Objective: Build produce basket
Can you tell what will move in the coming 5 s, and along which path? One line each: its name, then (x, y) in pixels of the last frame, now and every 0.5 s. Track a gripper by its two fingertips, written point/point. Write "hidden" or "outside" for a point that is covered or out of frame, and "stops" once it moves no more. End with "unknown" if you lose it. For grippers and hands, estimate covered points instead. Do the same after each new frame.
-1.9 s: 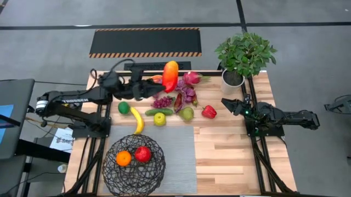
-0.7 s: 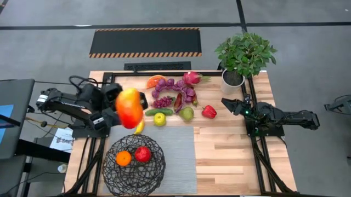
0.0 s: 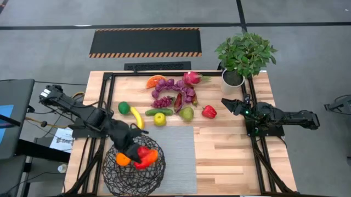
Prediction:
red-orange mango: (146, 159) (139, 159) (139, 159) (140, 159) (141, 160) (144, 165) (147, 170) (149, 173) stops
robot's left gripper: (137, 159)/(140, 161) (130, 162)/(133, 166) (131, 161)/(136, 164) (131, 162)/(136, 165) (132, 159)/(138, 162) (134, 155)/(141, 159) (139, 147)/(147, 150) (150, 138)/(156, 141) (158, 115)/(164, 117) (164, 100)/(169, 104) (165, 99)/(170, 104)

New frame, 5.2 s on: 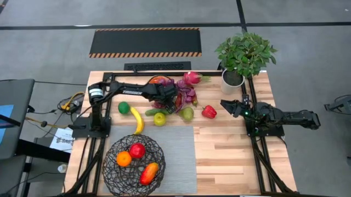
bunch of purple grapes: (163, 102) (169, 100) (174, 99) (182, 99) (176, 107) (158, 127) (140, 152) (126, 172) hidden (146, 159) (147, 159)
robot's left gripper: (165, 99)/(170, 104) (168, 101)/(168, 102) (176, 100)/(176, 100) (185, 95)/(185, 95) (178, 105)/(178, 105) (159, 133)/(159, 133) (141, 164)/(141, 164) (127, 175)/(127, 175) (137, 163)/(137, 163) (142, 165)/(141, 168) (147, 152)/(148, 159)

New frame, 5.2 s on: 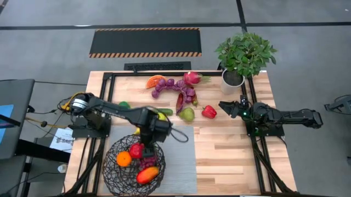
yellow-green apple: (160, 119) (160, 119) (160, 119) (159, 119) (162, 119) (177, 114) (183, 92) (151, 111) (149, 151) (142, 148) (129, 166)
robot's left gripper: (148, 148)/(149, 156) (161, 109)/(165, 119) (159, 112)/(163, 123) (158, 114)/(160, 126) (159, 117)/(162, 126) (178, 109)/(181, 117) (189, 80)/(187, 90) (152, 105)/(123, 118) (166, 147)/(153, 159) (141, 140)/(146, 152) (124, 159)/(131, 171)

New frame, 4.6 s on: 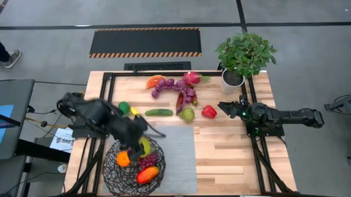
yellow-green apple: (141, 147) (126, 170) (124, 172) (123, 174) (122, 175) (124, 173) (125, 171) stops
green pear: (187, 114) (187, 114) (187, 114) (187, 114) (187, 114) (187, 114) (187, 114) (187, 114) (187, 114) (188, 113) (195, 109)
robot's left gripper: (137, 142)/(143, 154) (125, 164)/(131, 176) (122, 168)/(128, 179) (121, 167)/(125, 179) (119, 168)/(124, 181) (117, 167)/(123, 181) (128, 134)/(137, 145) (167, 98)/(173, 110) (184, 101)/(188, 113) (189, 108)/(191, 121) (187, 110)/(189, 122)

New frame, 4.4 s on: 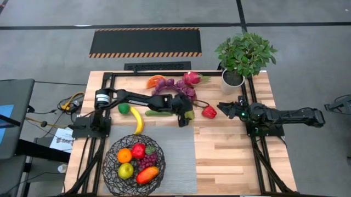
green pear: (187, 114) (193, 110) (200, 105) (206, 101) (188, 86) (132, 114) (120, 148) (144, 169) (146, 181) (126, 181) (125, 182)
robot's left gripper: (189, 106)/(191, 119) (187, 110)/(189, 122) (188, 111)/(191, 121) (207, 94)/(212, 101) (207, 71)/(196, 78) (135, 101)/(102, 111) (162, 165)/(131, 167) (177, 174)/(166, 173) (149, 188)/(153, 194) (131, 166)/(135, 182) (129, 172)/(130, 187)

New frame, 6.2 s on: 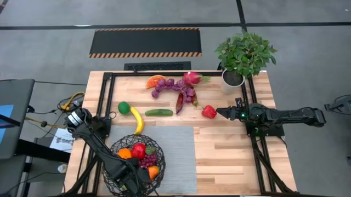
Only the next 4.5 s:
robot's left gripper: (135, 176)/(135, 191) (134, 176)/(134, 193) (130, 172)/(133, 188) (140, 159)/(143, 176) (169, 106)/(174, 121) (179, 82)/(187, 93) (189, 89)/(196, 97) (190, 66)/(200, 74) (193, 70)/(200, 78) (188, 73)/(194, 81)

